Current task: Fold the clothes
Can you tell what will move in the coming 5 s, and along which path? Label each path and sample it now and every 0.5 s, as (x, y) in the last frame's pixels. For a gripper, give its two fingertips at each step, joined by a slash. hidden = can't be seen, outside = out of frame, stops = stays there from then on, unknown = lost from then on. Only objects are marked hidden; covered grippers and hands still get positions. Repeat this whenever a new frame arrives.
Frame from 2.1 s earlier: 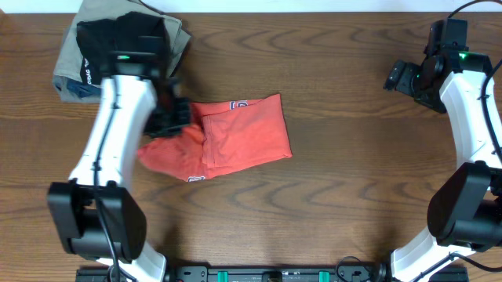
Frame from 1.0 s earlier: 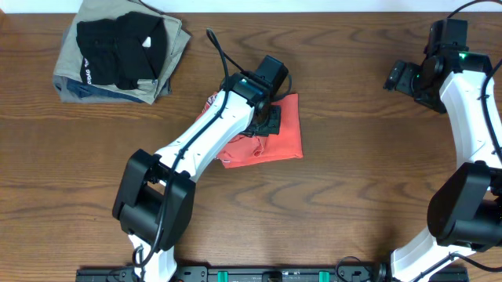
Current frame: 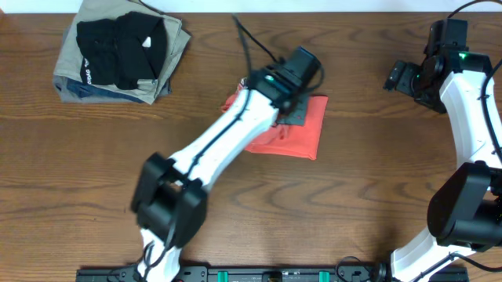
red T-shirt with white lettering: (278, 122) (281, 123) (285, 124) (288, 126) (288, 126) (288, 126) (289, 126) (293, 125) stops
left gripper: (289, 124)/(284, 125) (302, 126)/(296, 131) (305, 117)/(297, 128) (307, 108)/(298, 125) (320, 100)/(311, 121) (323, 103)/(315, 117) (323, 109)/(318, 113) (337, 111)/(328, 124) (350, 113)/(337, 135) (319, 129)/(305, 149) (329, 141)/(314, 160)

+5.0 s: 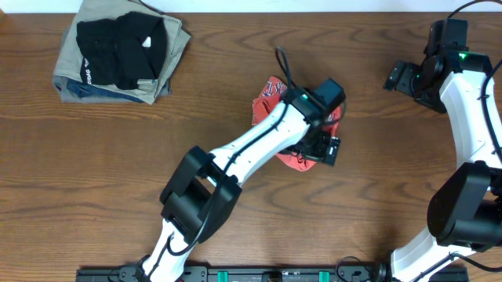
left gripper: (329, 141)/(314, 160) (322, 143)/(309, 158) (314, 146)/(306, 154) (310, 149)/(305, 152) (315, 154)/(310, 157) (328, 164)/(323, 166) (326, 165)/(321, 167) (280, 155)/(275, 156) (214, 141)/(208, 142) (196, 151)/(190, 151) (197, 157)/(190, 157)
right gripper: (390, 85)/(433, 109) (390, 85)/(433, 109) (390, 85)/(433, 109) (390, 85)/(433, 109) (390, 85)/(433, 109) (390, 85)/(433, 109) (390, 85)/(433, 109) (389, 85)/(433, 110) (388, 87)/(432, 112) (346, 87)/(383, 104) (314, 97)/(343, 103)

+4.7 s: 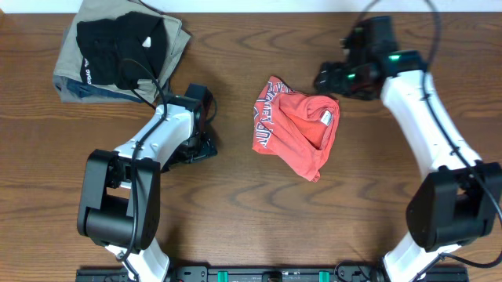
red T-shirt with white lettering: (296, 126) (296, 126) (296, 126) (296, 126) (296, 126) (297, 125) (308, 122) (315, 121) (315, 121) (315, 121) (321, 123)
right gripper: (322, 86)/(353, 97) (309, 103)/(336, 107) (318, 107)/(339, 105) (320, 113)/(339, 107) (326, 111)/(337, 108) (333, 105)/(338, 104) (349, 100)/(353, 100) (364, 90)/(388, 95) (349, 97)/(388, 101) (349, 111)/(364, 111) (373, 111)/(399, 115)

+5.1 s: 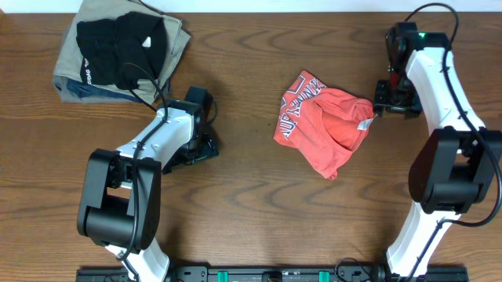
left gripper: (197, 157)/(191, 157) (197, 157)/(191, 157) (198, 157)/(191, 157) (198, 157)/(191, 157) (198, 157)/(191, 157) (198, 157)/(191, 157) (199, 156)/(191, 157) (199, 156)/(191, 157) (199, 156)/(191, 157) (200, 156)/(191, 157) (211, 152)/(202, 153)
right gripper: (378, 110)/(409, 115) (365, 107)/(387, 110) (353, 103)/(364, 105) (362, 92)/(369, 94) (374, 84)/(398, 89) (355, 100)/(402, 108) (328, 133)/(372, 133) (330, 149)/(363, 146) (347, 151)/(358, 151) (350, 153)/(375, 153) (343, 135)/(389, 136)

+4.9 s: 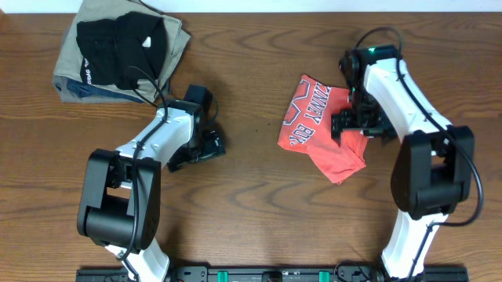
red T-shirt with white lettering: (328, 126) (328, 126) (328, 126) (322, 126) (301, 128) (287, 128) stops
left gripper: (203, 154)/(194, 157) (243, 141)/(238, 138) (289, 141)/(285, 135) (296, 130)/(293, 125) (270, 133)/(266, 129) (250, 134)/(247, 130) (248, 135)/(244, 131) (251, 137)/(246, 133) (250, 132)/(244, 127) (248, 126)/(242, 121) (250, 129)/(245, 125)
right gripper: (336, 139)/(387, 139) (370, 117)/(393, 121) (367, 114)/(380, 118) (348, 127)/(354, 129) (346, 126)/(351, 128) (338, 123)/(343, 125) (318, 125)/(326, 127) (305, 132)/(314, 134) (307, 125)/(315, 127) (308, 117)/(315, 120) (305, 122)/(311, 125)

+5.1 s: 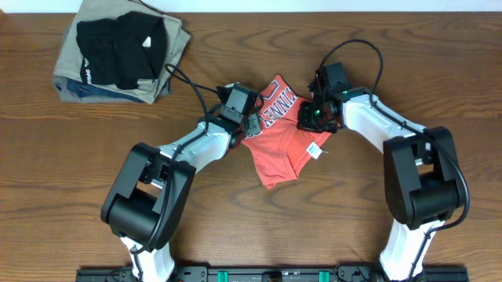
red T-shirt with white lettering: (283, 129) (296, 133) (299, 133) (300, 134) (296, 141) stops
left gripper: (251, 131)/(246, 127) (211, 133)/(206, 130) (259, 137)/(253, 132) (281, 160)/(275, 156) (257, 167)/(253, 163) (257, 130)/(252, 125) (243, 129)/(238, 124) (224, 129)/(219, 126) (225, 128)/(217, 115) (242, 119)/(234, 100) (251, 119)/(247, 101)
right gripper: (304, 125)/(310, 127) (314, 127)/(320, 129) (315, 117)/(321, 120) (309, 125)/(315, 128) (313, 132)/(319, 135) (316, 110)/(322, 113) (307, 111)/(314, 114) (310, 114)/(317, 116) (334, 110)/(359, 123) (362, 106)/(392, 123) (373, 106)/(398, 122)

